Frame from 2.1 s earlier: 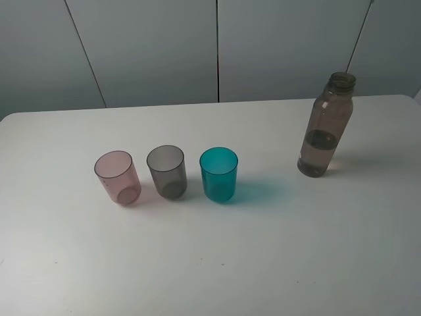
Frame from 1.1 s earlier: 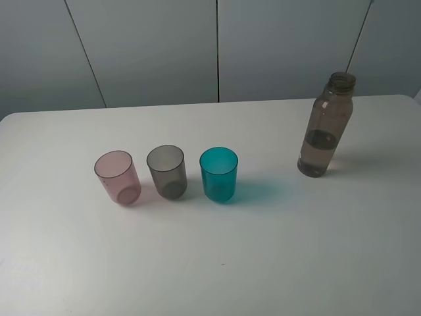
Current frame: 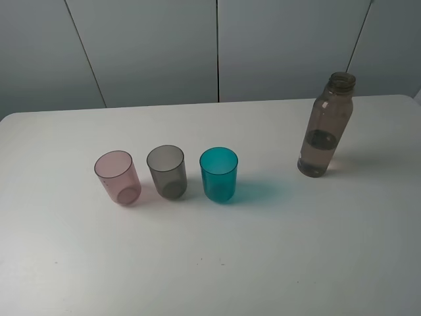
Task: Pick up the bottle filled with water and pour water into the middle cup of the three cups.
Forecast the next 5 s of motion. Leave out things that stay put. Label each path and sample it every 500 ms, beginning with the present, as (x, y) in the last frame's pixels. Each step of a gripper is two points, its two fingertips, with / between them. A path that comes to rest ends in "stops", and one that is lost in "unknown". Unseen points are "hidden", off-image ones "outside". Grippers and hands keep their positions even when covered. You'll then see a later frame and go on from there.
black robot gripper: outside outside outside (416, 112)/(418, 103) (353, 145)/(355, 139) (325, 160)/(331, 155) (313, 160)/(336, 156) (306, 154)/(350, 151) (298, 147)/(342, 141) (296, 145)/(340, 139) (297, 134)/(341, 130)

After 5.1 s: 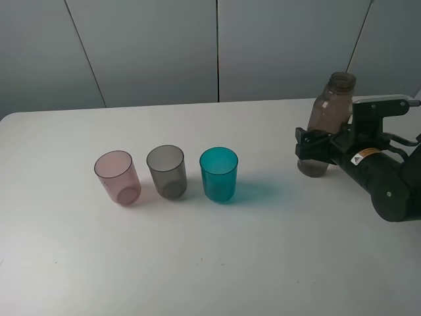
brown translucent bottle: (326, 126) (326, 126) (326, 126) (325, 125) (323, 123) (311, 88) (299, 53) (227, 58) (193, 68) (190, 79) (187, 91)
black robot gripper: (297, 132)/(341, 128) (293, 133)/(338, 128) (290, 133)/(336, 129) (292, 132)/(334, 128) (297, 131)/(331, 127) (285, 100)/(320, 95) (272, 68)/(309, 64) (208, 79)/(238, 63) (180, 88)/(206, 66) (185, 98)/(195, 69) (189, 108)/(184, 71)

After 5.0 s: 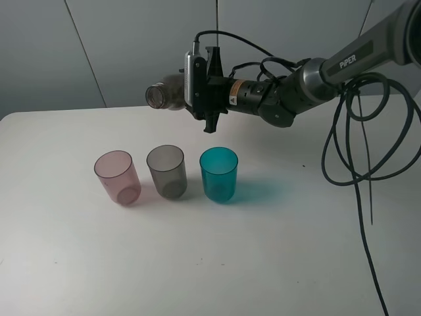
brown translucent bottle: (187, 91) (185, 99) (184, 105) (185, 105) (185, 105) (186, 104) (187, 103) (187, 101) (186, 97) (184, 95) (179, 95)
black robot gripper: (189, 108)/(184, 71) (193, 112)/(179, 78) (197, 115)/(175, 83) (200, 111)/(174, 84) (203, 107)/(173, 84) (204, 104)/(173, 84) (205, 101)/(172, 84) (205, 98)/(170, 82) (204, 93)/(169, 78) (201, 88)/(165, 76) (196, 86)/(160, 78)

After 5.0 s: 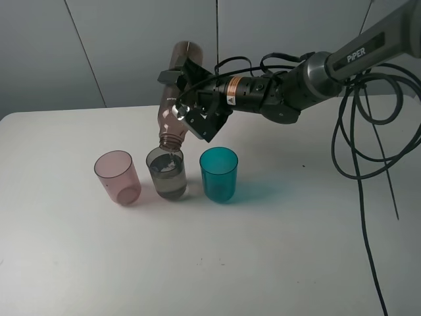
brown translucent bottle: (179, 95) (176, 83) (173, 64) (207, 55) (228, 64) (228, 89) (227, 95) stops
black robot gripper: (196, 86)/(159, 78) (187, 86)/(167, 66) (174, 86)/(179, 47) (193, 74)/(212, 51) (206, 79)/(232, 67) (209, 103)/(233, 92) (207, 109)/(232, 98) (205, 113)/(234, 95) (208, 114)/(240, 92) (234, 96)/(260, 78) (284, 59)/(295, 48)

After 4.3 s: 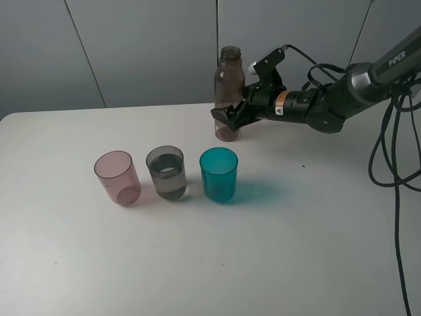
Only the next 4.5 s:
black robot gripper: (212, 113)/(244, 92) (262, 75)/(280, 61) (312, 38)/(316, 31) (392, 46)/(391, 37) outside outside outside outside outside outside

